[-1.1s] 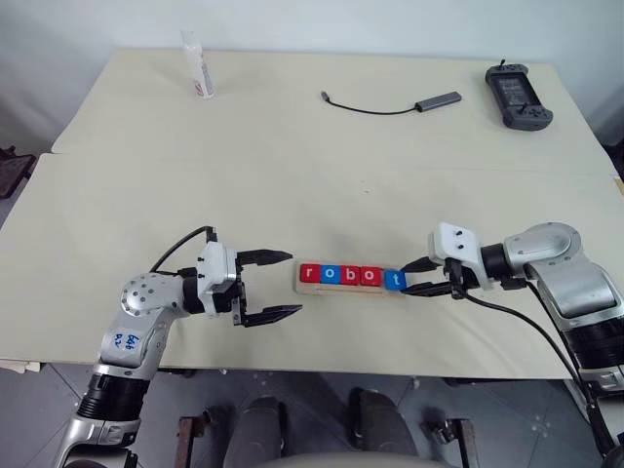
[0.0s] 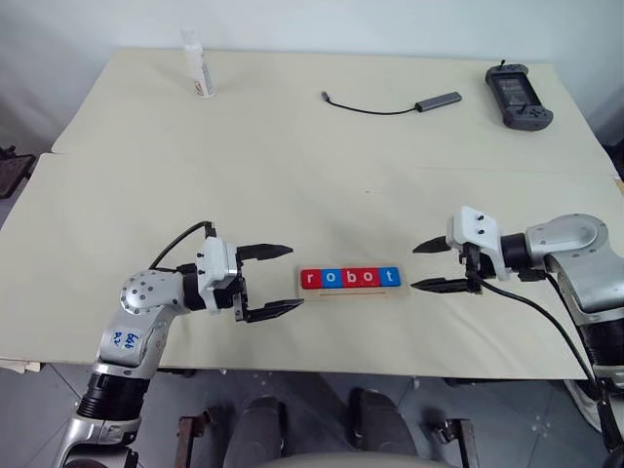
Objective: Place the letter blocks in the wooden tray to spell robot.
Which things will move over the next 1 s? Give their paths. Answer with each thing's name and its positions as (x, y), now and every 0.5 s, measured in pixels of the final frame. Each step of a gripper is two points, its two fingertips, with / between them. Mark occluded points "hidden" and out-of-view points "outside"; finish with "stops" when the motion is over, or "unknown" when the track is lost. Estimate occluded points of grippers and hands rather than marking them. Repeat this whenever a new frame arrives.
left gripper: (293, 250)/(304, 300) (260, 250)/(274, 296) (235, 251)/(251, 293)
right gripper: (412, 251)/(410, 285) (435, 258)/(427, 295) (450, 260)/(438, 307)

